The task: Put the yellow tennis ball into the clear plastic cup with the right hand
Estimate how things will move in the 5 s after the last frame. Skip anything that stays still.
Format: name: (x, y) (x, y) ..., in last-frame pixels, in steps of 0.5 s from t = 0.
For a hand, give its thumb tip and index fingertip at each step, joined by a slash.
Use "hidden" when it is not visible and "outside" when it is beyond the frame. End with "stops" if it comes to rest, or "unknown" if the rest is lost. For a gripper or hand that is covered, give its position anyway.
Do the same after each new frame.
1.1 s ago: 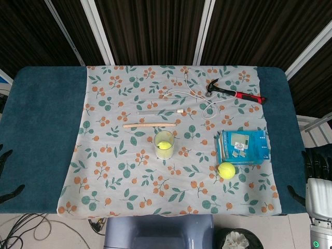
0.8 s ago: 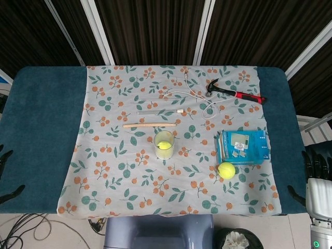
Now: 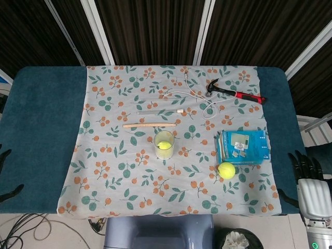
yellow tennis ball: (226, 170) (226, 170) (226, 170) (226, 170) (226, 170) (226, 167) (220, 148) (199, 131) (175, 132) (166, 141) (163, 144)
blue cardboard box: (243, 147) (243, 147) (243, 147) (243, 147) (244, 149) (248, 154) stops
right robot hand: (278, 189)/(289, 154) (254, 189)/(254, 152) (232, 188)/(229, 154) (228, 185)/(226, 156) (224, 182)/(223, 160) (222, 175)/(223, 157) (216, 157)/(217, 138) (196, 141)/(195, 121) (172, 143)/(170, 122) (166, 149)/(161, 124) (183, 151)/(176, 118)

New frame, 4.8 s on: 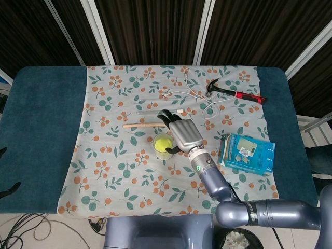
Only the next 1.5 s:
right robot hand: (167, 149)/(158, 116) (208, 154)/(203, 119) (248, 170)/(247, 136) (271, 191)/(274, 157)

